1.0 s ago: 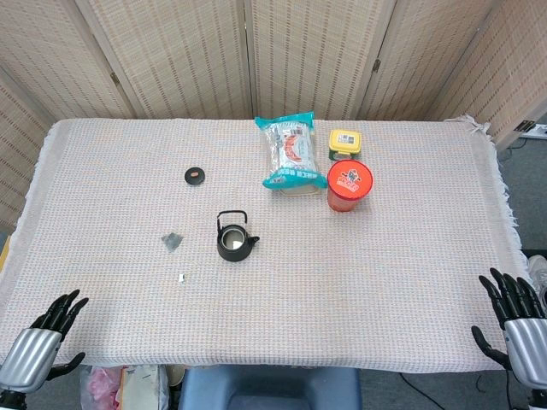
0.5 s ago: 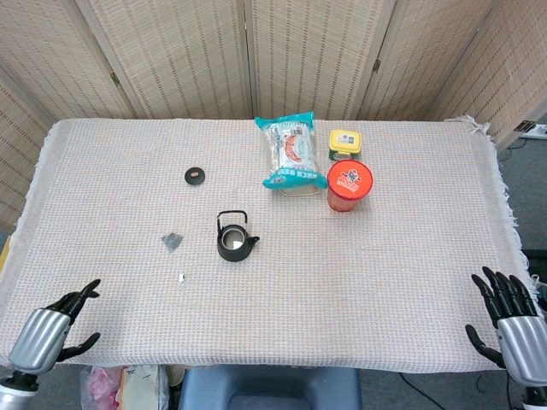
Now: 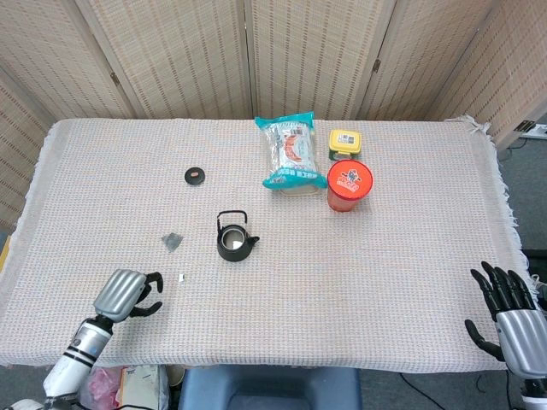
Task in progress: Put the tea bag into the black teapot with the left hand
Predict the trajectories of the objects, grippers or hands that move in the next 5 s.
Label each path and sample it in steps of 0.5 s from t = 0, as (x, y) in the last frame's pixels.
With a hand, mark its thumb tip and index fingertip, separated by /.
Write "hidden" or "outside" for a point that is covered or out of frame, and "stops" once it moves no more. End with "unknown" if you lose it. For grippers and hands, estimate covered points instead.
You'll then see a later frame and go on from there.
grey pyramid tea bag: (172, 242) (172, 242) (172, 242) (172, 242) (172, 242) (172, 242) (172, 242) (172, 242) (219, 278) (228, 249) (246, 247)
left robot hand: (161, 303)/(160, 290) (184, 286)/(188, 265) (182, 285)/(186, 268) (182, 284)/(184, 270) (184, 283)/(184, 272) (178, 278)/(178, 273) (171, 272)/(171, 269) (172, 257)/(173, 252) (196, 232)/(197, 227) (226, 224)/(229, 218) (235, 219)/(238, 213)
right robot hand: (468, 321)/(472, 270) (472, 319)/(477, 267) (471, 320)/(476, 269) (471, 320)/(476, 269) (470, 319)/(476, 268) (470, 318)/(475, 267) (468, 319)/(471, 269) (468, 325)/(471, 274) (470, 324)/(473, 272) (473, 320)/(478, 268) (477, 318)/(483, 266)

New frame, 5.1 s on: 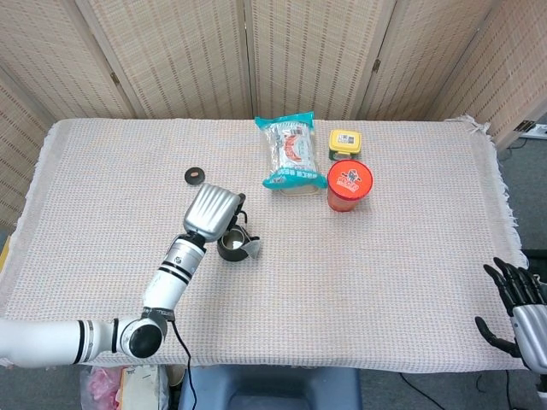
grey pyramid tea bag: (250, 248) (239, 242) (233, 238) stops
left robot hand: (236, 219)/(238, 213) (229, 214)/(231, 208) (221, 226)/(224, 215) (204, 265)/(216, 229) (205, 293)/(220, 252) (226, 272)/(240, 243) (227, 266)/(237, 242) (220, 263)/(236, 240) (220, 265)/(235, 243) (220, 256)/(237, 230) (145, 270)/(164, 231)
right robot hand: (478, 318)/(485, 266) (477, 315)/(483, 263) (475, 314)/(481, 262) (472, 319)/(476, 267) (468, 322)/(471, 271) (477, 320)/(484, 268) (484, 318)/(493, 266) (483, 318)/(491, 265) (481, 318)/(489, 265) (480, 319)/(487, 266) (476, 321)/(481, 269)

